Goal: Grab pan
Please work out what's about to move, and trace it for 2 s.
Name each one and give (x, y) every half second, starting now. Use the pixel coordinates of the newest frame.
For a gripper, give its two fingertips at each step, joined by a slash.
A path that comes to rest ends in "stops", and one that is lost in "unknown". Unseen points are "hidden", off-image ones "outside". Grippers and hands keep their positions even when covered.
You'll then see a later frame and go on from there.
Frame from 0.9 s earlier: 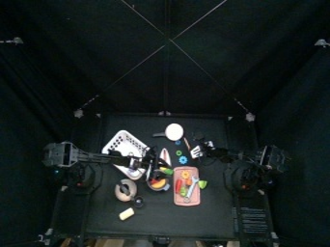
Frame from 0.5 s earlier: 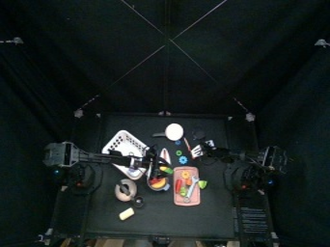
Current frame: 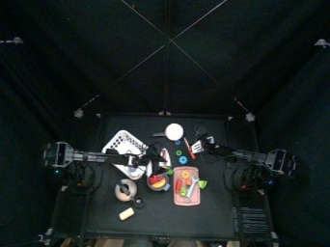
purple and white device: hidden (205, 244) (203, 240) (201, 235) (200, 231)
robot's left gripper: (166, 161)/(166, 171) (144, 156)/(145, 167) (140, 155)/(140, 167) stops
robot's right gripper: (186, 143)/(195, 140) (176, 138)/(184, 135) (176, 131)/(186, 130) stops

